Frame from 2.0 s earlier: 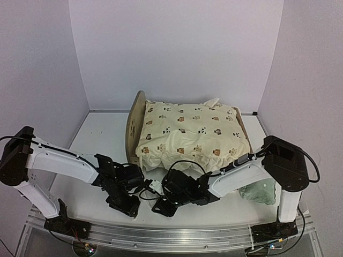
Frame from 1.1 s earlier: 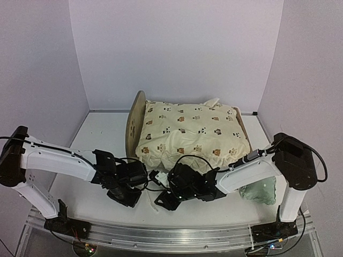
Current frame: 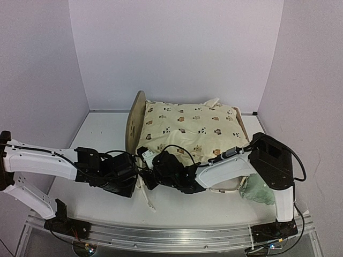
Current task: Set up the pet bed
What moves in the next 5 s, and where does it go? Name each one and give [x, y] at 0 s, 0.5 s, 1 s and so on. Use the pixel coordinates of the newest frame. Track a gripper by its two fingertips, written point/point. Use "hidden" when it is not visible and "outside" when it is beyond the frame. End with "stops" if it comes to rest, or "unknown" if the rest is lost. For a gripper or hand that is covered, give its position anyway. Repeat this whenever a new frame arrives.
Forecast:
robot's left gripper: [130, 189]/[130, 189] [133, 170]/[133, 170] [137, 168]/[137, 168] [138, 169]/[138, 169] [138, 169]/[138, 169] [138, 170]/[138, 170] [138, 169]/[138, 169] [138, 168]/[138, 168] [139, 168]/[139, 168] [142, 167]/[142, 167] [143, 167]/[143, 167]
robot's right gripper: [140, 173]/[143, 171] [143, 179]/[146, 177] [152, 172]/[155, 169] [146, 175]/[148, 173] [150, 175]/[151, 174] [147, 173]/[148, 172] [141, 174]/[143, 172] [138, 172]/[140, 168] [136, 169]/[139, 164] [135, 165]/[138, 161] [136, 161]/[136, 161]

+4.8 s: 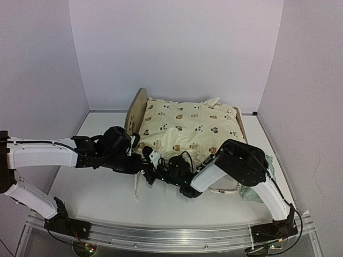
robot's left gripper: [143, 167]/[143, 167] [139, 168]/[144, 168] [123, 168]/[140, 170] [134, 186]/[146, 191] [143, 190]/[156, 193] [151, 188]/[151, 188] [135, 186]/[135, 186] [126, 178]/[126, 178] [115, 156]/[115, 156] [108, 142]/[108, 142] [107, 144]/[107, 144]
robot's right gripper: [135, 163]/[137, 161] [136, 161]/[136, 161] [141, 164]/[141, 164] [146, 162]/[146, 162] [148, 163]/[148, 163] [150, 164]/[150, 164] [156, 165]/[156, 165] [161, 167]/[161, 167] [163, 169]/[163, 169] [170, 176]/[170, 176] [174, 178]/[174, 178]

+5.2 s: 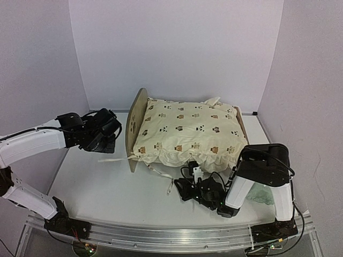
wooden pet bed frame: [186, 136] [186, 136] [187, 136] [176, 138] [155, 137] [150, 136] [150, 136] [151, 136] [151, 134] [144, 136] [139, 138]
cream bear-print mattress with ties: [190, 134] [190, 134] [191, 133] [180, 135] [158, 132] [154, 130] [154, 130] [155, 131] [155, 132] [149, 134] [143, 137]
robot's left gripper: [103, 143]/[108, 143] [111, 127]/[128, 129] [131, 125]/[132, 125] [118, 130]/[120, 130] [92, 136]/[94, 136] [89, 135]/[91, 134] [90, 135]/[92, 135] [93, 132]/[95, 131] [92, 128]/[94, 128] [85, 131]/[88, 131] [75, 124]/[91, 123]
robot's right gripper: [175, 180]/[179, 179] [187, 190]/[196, 186] [189, 193]/[197, 187] [203, 176]/[215, 168] [218, 159]/[235, 151] [212, 130]/[227, 128] [203, 133]/[209, 133] [211, 142]/[214, 142] [210, 147]/[213, 148] [204, 148]/[207, 148] [193, 158]/[203, 156]

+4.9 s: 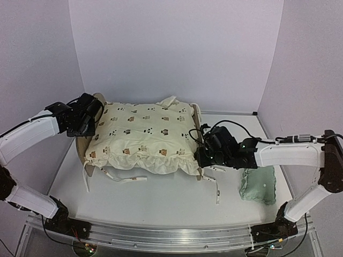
cream bear-print mattress with ties: [143, 137] [143, 138] [143, 138] [143, 138] [143, 138] [143, 138] [143, 138] [140, 137] [137, 135] stops
robot's left gripper: [76, 128]/[89, 128] [71, 111]/[95, 107] [81, 88]/[103, 85] [138, 97]/[155, 102] [181, 139]/[191, 149] [183, 149]/[192, 161] [186, 159]/[186, 159] [174, 146]/[174, 146] [162, 137]/[162, 137] [155, 133]/[155, 133] [151, 131]/[151, 131]
robot's right gripper: [195, 156]/[203, 154] [193, 154]/[209, 149] [208, 153]/[226, 147] [215, 156]/[233, 149] [221, 161]/[241, 154] [222, 164]/[242, 157] [222, 165]/[242, 158] [222, 164]/[241, 156] [215, 161]/[234, 151] [203, 166]/[216, 153] [197, 169]/[205, 159]

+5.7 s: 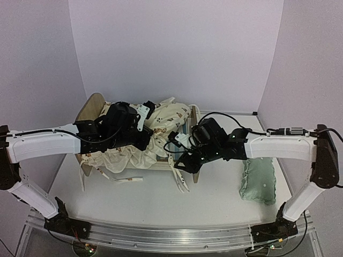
robot's left gripper: [151, 133]/[151, 133] [151, 132]/[151, 132] [151, 132]/[151, 132] [152, 133]/[152, 133] [153, 133]/[153, 133] [157, 136]/[157, 136] [160, 137]/[160, 137] [161, 139]/[161, 139] stops
robot's right gripper: [175, 167]/[180, 161] [170, 165]/[173, 161] [173, 161]/[173, 161] [181, 151]/[181, 151] [181, 127]/[181, 127] [186, 125]/[186, 125] [188, 124]/[188, 124] [188, 132]/[188, 132] [195, 138]/[195, 138] [193, 133]/[193, 133] [191, 146]/[191, 146]

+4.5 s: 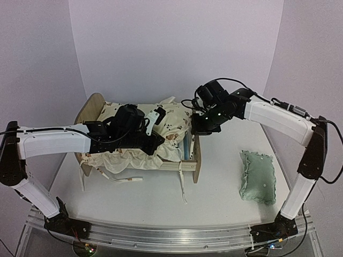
robot's left gripper: [163, 140]/[163, 140] [163, 140]/[163, 140] [163, 141]/[163, 141] [167, 144]/[167, 144] [173, 144]/[173, 144] [176, 147]/[176, 147] [176, 147]/[176, 147] [176, 147]/[176, 147] [176, 147]/[176, 147] [172, 147]/[182, 153] [166, 148]/[184, 159]
robot's right gripper: [193, 133]/[193, 133] [191, 146]/[191, 146] [182, 146]/[194, 147] [184, 146]/[200, 147] [195, 171]/[208, 166] [198, 188]/[211, 181] [196, 189]/[203, 186] [195, 193]/[201, 192] [196, 191]/[196, 191] [199, 200]/[199, 200] [203, 206]/[203, 206]

